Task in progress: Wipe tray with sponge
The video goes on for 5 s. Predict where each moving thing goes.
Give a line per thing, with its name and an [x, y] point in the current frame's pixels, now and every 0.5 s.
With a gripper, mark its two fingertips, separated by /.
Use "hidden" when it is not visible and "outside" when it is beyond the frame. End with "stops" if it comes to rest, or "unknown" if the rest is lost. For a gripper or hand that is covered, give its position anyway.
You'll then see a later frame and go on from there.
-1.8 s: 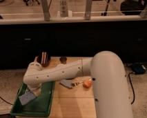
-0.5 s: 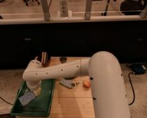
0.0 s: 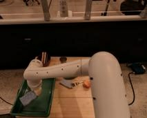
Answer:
blue-grey sponge: [29, 98] [30, 97] [33, 94] [39, 91] [34, 91] [34, 93] [41, 94] [44, 90] [41, 89] [36, 93] [43, 92]
green plastic tray: [35, 95] [35, 95] [35, 95] [35, 95] [35, 95] [35, 95] [36, 95] [38, 95] [39, 95] stops
robot's right gripper: [34, 94]/[33, 93] [35, 93]/[34, 92] [37, 91]/[37, 90] [44, 87]/[43, 87] [41, 84]/[40, 84] [35, 89]/[34, 88] [46, 89]/[45, 89] [53, 85]/[52, 84] [44, 84]/[44, 83] [38, 89]/[37, 89] [47, 90]/[46, 90]

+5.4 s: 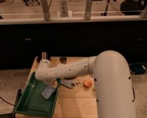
blue-grey sponge: [49, 92] [43, 94] [37, 96] [39, 98] [42, 94] [41, 90] stops
robot's right gripper: [52, 87]/[52, 87] [46, 83]/[45, 83] [37, 88]/[36, 88] [42, 94]/[41, 94] [46, 87]/[46, 87] [44, 85]/[43, 84] stops

